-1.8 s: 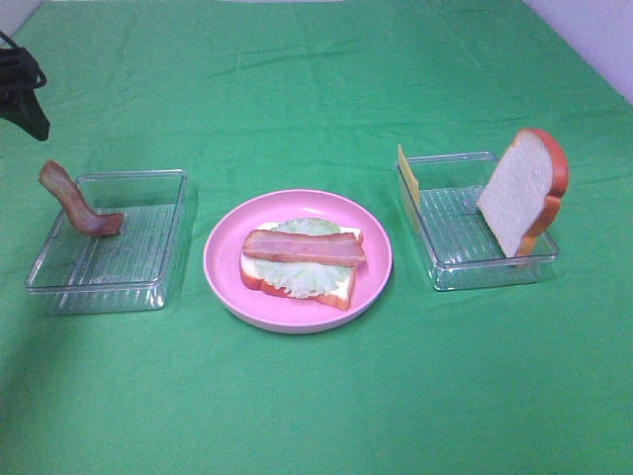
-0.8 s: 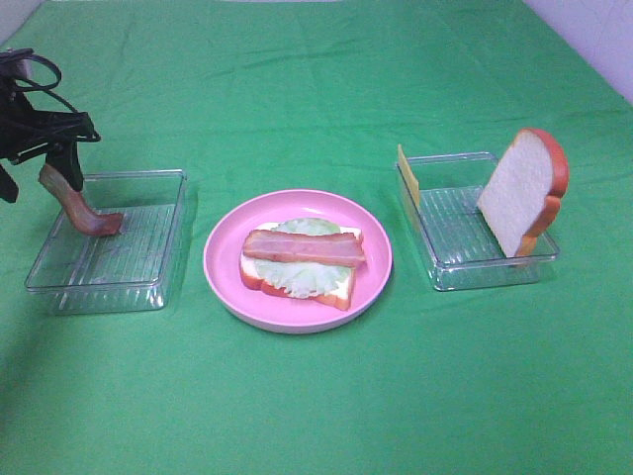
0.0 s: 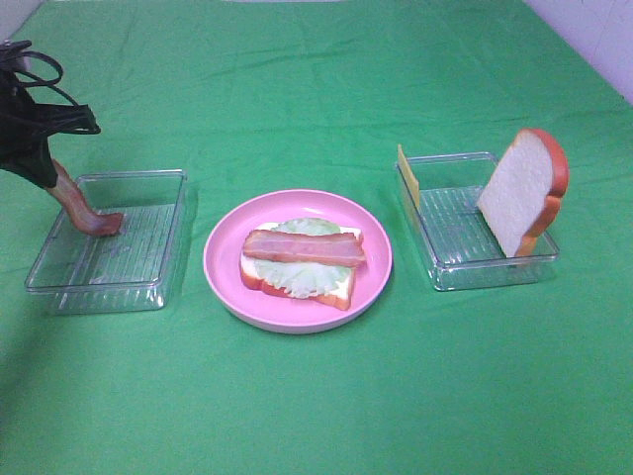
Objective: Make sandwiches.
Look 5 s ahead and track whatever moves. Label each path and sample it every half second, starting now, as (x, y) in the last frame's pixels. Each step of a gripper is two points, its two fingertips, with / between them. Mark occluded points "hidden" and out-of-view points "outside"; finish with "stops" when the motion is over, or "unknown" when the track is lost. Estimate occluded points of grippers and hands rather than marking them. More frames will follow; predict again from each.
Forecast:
bacon strip: (77, 205) (74, 176) (160, 130) (258, 126) (345, 194) (380, 199) (357, 210) (330, 226) (303, 238) (293, 241) (292, 242)
left gripper: (56, 182)/(52, 187) (67, 152)/(62, 157) (152, 101)/(148, 109) (252, 94)/(249, 103) (353, 167)/(349, 176) (374, 170)/(371, 178) (338, 190)/(334, 198) (300, 211)/(294, 218) (280, 220)/(254, 226) (275, 184)/(219, 188) (217, 122)/(139, 116)

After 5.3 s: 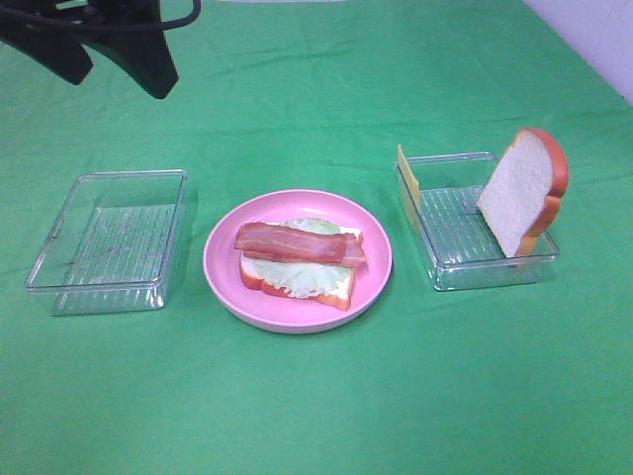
left gripper: (161, 98)/(76, 83) (74, 139)/(0, 119) outside outside outside outside outside outside outside outside outside
right gripper: outside outside outside outside outside (487, 132)/(508, 152) (420, 113)/(474, 119) (375, 128)/(429, 131) (374, 166)/(417, 165) (380, 177)/(418, 175) (385, 179)/(419, 177)

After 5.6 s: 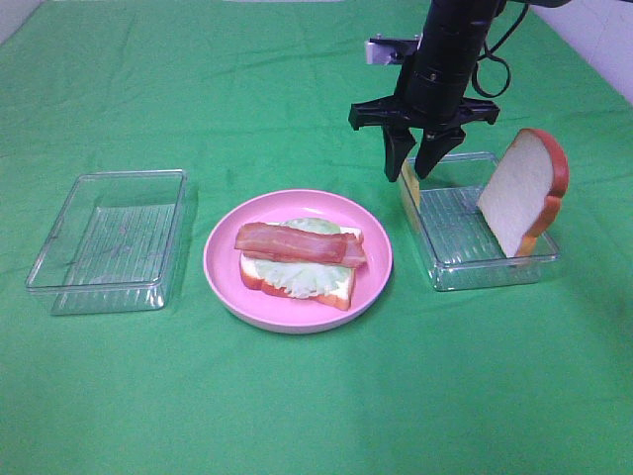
yellow cheese slice: (409, 182) (409, 181) (409, 179) (410, 156) (399, 107) (297, 162) (285, 188) (279, 213) (276, 236) (287, 243) (293, 246)
right gripper: (392, 181)/(421, 178) (397, 181)/(418, 179) (403, 181)/(415, 180) (408, 158)/(414, 157) (397, 102)/(403, 103) (298, 139)/(305, 149) (291, 169)/(298, 179) (291, 198)/(297, 208) (290, 225)/(299, 234) (288, 231)/(327, 243) (304, 215)/(362, 223)

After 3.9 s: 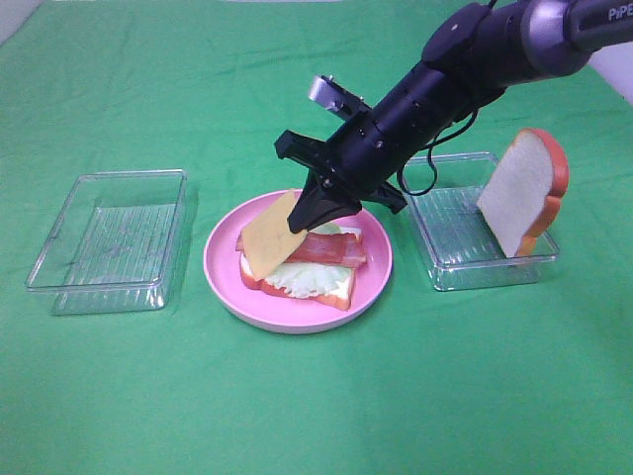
yellow cheese slice: (274, 235) (286, 242) (293, 246) stops
white bread slice: (523, 192) (523, 192) (523, 192) (523, 192) (523, 192) (523, 192) (522, 191) (519, 183) (498, 112) (393, 129) (299, 150)
right gripper: (291, 224)/(296, 233) (288, 230)/(323, 242) (300, 220)/(356, 229) (382, 164)/(447, 168) (486, 130)/(554, 131) (514, 149)/(580, 148) (506, 171)/(556, 168) (520, 163)/(543, 157) (506, 89)/(529, 84) (412, 108)/(428, 113) (326, 130)/(338, 145)

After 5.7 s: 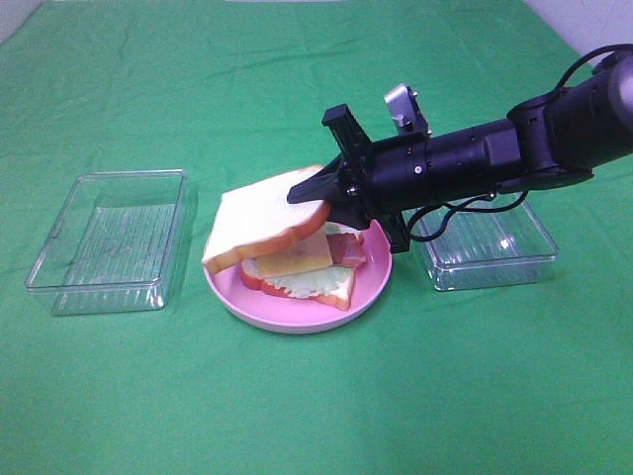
white bread slice: (267, 218) (268, 219) (269, 220) (265, 228) (266, 233) (276, 236) (287, 244) stops
right gripper: (288, 199)/(301, 214) (289, 200)/(302, 215) (290, 202)/(303, 217) (283, 211)/(297, 225) (283, 215)/(296, 229) (284, 205)/(315, 230) (303, 182)/(359, 213) (351, 164)/(415, 172) (479, 163)/(505, 181) outside outside

